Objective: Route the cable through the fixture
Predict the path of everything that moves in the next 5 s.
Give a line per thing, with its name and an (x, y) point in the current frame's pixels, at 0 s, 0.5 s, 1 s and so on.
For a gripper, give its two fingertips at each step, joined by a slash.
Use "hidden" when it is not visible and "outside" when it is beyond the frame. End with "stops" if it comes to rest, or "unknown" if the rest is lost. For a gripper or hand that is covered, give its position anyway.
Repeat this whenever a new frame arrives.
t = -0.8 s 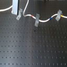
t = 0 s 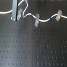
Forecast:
robot gripper: (27, 4)/(26, 3) (24, 3)/(24, 1) (22, 1)/(22, 0) outside outside outside outside outside outside outside outside

